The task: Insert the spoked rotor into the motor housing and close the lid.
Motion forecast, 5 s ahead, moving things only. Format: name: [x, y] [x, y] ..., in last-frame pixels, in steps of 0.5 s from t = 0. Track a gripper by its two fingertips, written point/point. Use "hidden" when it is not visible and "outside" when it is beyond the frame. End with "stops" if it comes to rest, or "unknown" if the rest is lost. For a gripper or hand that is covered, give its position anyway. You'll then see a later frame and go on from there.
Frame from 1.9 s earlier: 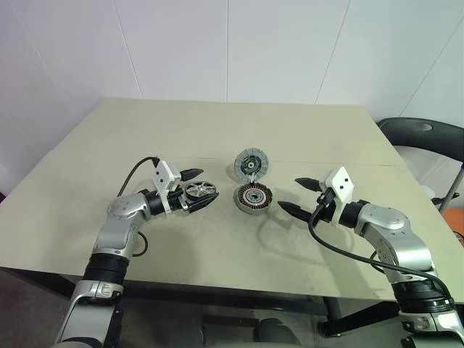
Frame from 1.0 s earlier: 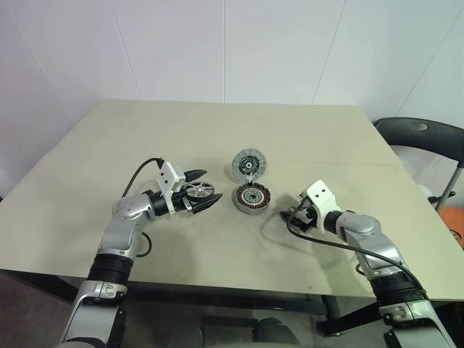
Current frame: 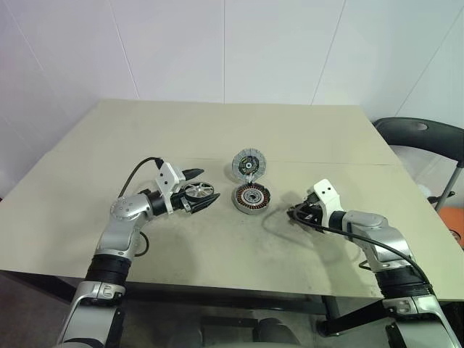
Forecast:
left gripper: [204, 170]/[220, 194] [199, 174]/[215, 197] stops
right gripper: [289, 210]/[286, 212] [262, 178]/[260, 180] [248, 182]/[247, 184] [246, 188]/[244, 191] [247, 191]/[246, 193] [248, 193]/[246, 195] [248, 194]/[247, 196] [249, 191]/[248, 193] [248, 193]/[247, 195] [244, 184]/[242, 186] [252, 193]/[250, 195]

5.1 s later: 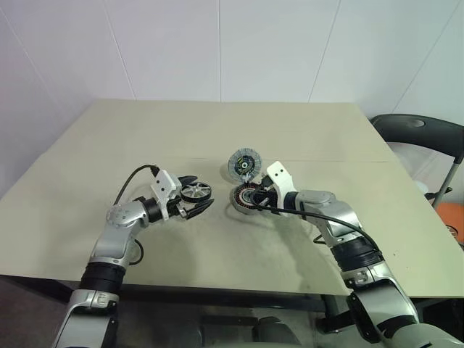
spoked metal rotor: [196, 192] [191, 193] [191, 193] [191, 193] [193, 192] [195, 191] [200, 190] [204, 189] [207, 188] [219, 186] [235, 184]
grey round motor lid: [245, 165] [246, 165] [246, 165] [247, 165] [249, 165] [252, 165] [256, 166] stops
left gripper: [198, 177]/[215, 199] [198, 178]/[215, 200] [199, 179]/[215, 202] [187, 171]/[207, 185] [183, 188]/[185, 184] [178, 210]/[188, 191] [187, 201]/[196, 187] [195, 198]/[200, 188] [202, 194]/[204, 189] [213, 193]/[216, 188] [227, 192]/[229, 187]
right gripper: [254, 196]/[252, 198] [241, 193]/[240, 195] [246, 188]/[244, 190] [246, 181]/[244, 183] [262, 173]/[262, 175] [264, 173]/[263, 175] [264, 174]/[264, 176] [265, 176]/[265, 178] [266, 177]/[265, 179] [270, 184]/[270, 186] [277, 191]/[276, 193]

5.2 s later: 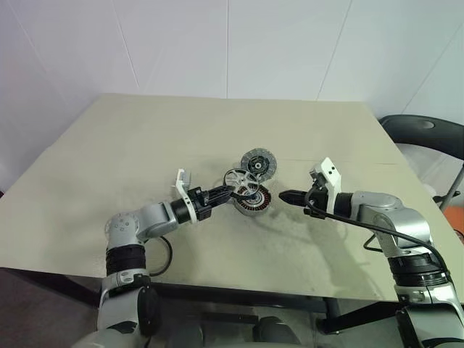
spoked metal rotor: [241, 183] [250, 184] [257, 189] [256, 192] [254, 195] [253, 196] [253, 196] [252, 197] [250, 197] stops
left gripper: [233, 192]/[235, 187] [242, 192]/[244, 187] [249, 195]/[252, 190] [244, 196]/[247, 191] [238, 197]/[241, 192] [235, 188]/[237, 187] [245, 184]/[247, 185] [250, 183]/[251, 185] [241, 169]/[242, 171] [217, 184]/[219, 186] [202, 190]/[204, 192]
right gripper: [279, 194]/[278, 196] [278, 196]/[278, 197] [278, 197]/[278, 199] [279, 197]/[278, 199] [279, 197]/[278, 199] [277, 197]/[276, 200] [272, 199]/[272, 201] [268, 198]/[267, 200] [262, 192]/[262, 194] [259, 206]/[258, 208] [258, 213]/[257, 215]

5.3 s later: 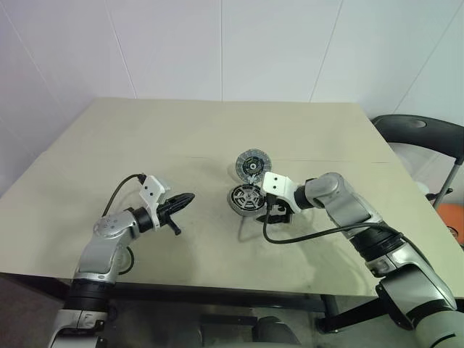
spoked metal rotor: [247, 197] [250, 193] [253, 192] [242, 201] [228, 212] [221, 210] stops
round motor housing with copper coils: [246, 200] [249, 196] [252, 195] [241, 204] [227, 215] [221, 213] stops
grey round motor lid: [253, 166] [273, 167] [282, 174] [268, 179] [252, 186] [251, 191] [251, 191] [250, 190] [250, 190] [245, 193] [228, 202]
left gripper: [194, 194]/[195, 196] [193, 193]/[194, 195] [194, 191]/[196, 192] [195, 192]/[196, 193] [196, 194]/[197, 195] [196, 196]/[197, 197] [196, 196]/[197, 197] [188, 199]/[189, 201] [178, 203]/[180, 205] [174, 201]/[175, 203] [173, 204]/[175, 206]
right gripper: [257, 217]/[256, 219] [255, 209]/[254, 211] [251, 205]/[250, 207] [243, 214]/[243, 216] [234, 224]/[233, 226] [231, 196]/[225, 211] [236, 141]/[221, 157] [247, 148]/[236, 159] [250, 163]/[245, 168] [248, 177]/[246, 179] [221, 192]/[220, 194]

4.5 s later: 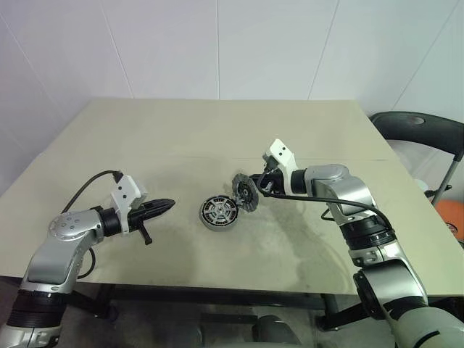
grey round motor lid: [245, 193] [228, 202] [226, 202] [218, 204] [216, 205] [217, 205] [219, 204] [219, 205] [220, 206] [227, 211] [227, 211]
right gripper: [248, 177]/[246, 179] [221, 192]/[220, 194] [226, 189]/[225, 191] [232, 204]/[231, 207] [226, 200]/[221, 208] [225, 194]/[214, 209] [223, 192]/[209, 211] [226, 193]/[213, 211] [227, 193]/[215, 211] [232, 196]/[222, 217] [232, 196]/[222, 219]

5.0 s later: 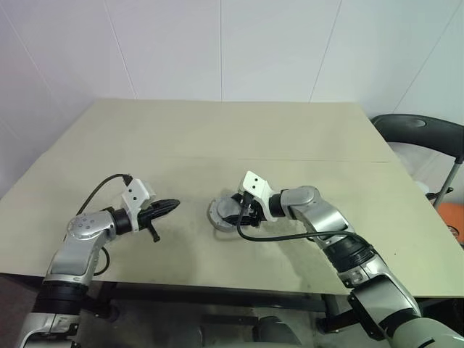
round motor housing with copper coils: [226, 215] [227, 216] [229, 218] [228, 218] [228, 218] [225, 217] [220, 216] [215, 212] [213, 204] [219, 172] [215, 163]
grey round motor lid: [227, 211] [228, 212] [229, 214] [229, 214] [228, 214] [225, 213] [220, 212] [214, 207] [211, 202] [218, 167] [213, 159]
left gripper: [179, 201]/[181, 203] [220, 195]/[221, 197] [233, 210]/[234, 212] [231, 210]/[232, 212] [229, 210]/[230, 212] [226, 210]/[227, 212] [212, 208]/[213, 210] [199, 205]/[201, 207] [196, 187]/[198, 189] [180, 181]/[181, 178] [191, 178]/[196, 161]
right gripper: [232, 196]/[222, 219] [233, 197]/[223, 219] [236, 201]/[224, 225] [238, 207]/[225, 220] [240, 214]/[227, 214] [239, 217]/[225, 208] [232, 216]/[217, 204] [225, 212]/[213, 199] [222, 206]/[212, 194] [225, 174]/[221, 163] [221, 165]/[217, 154]

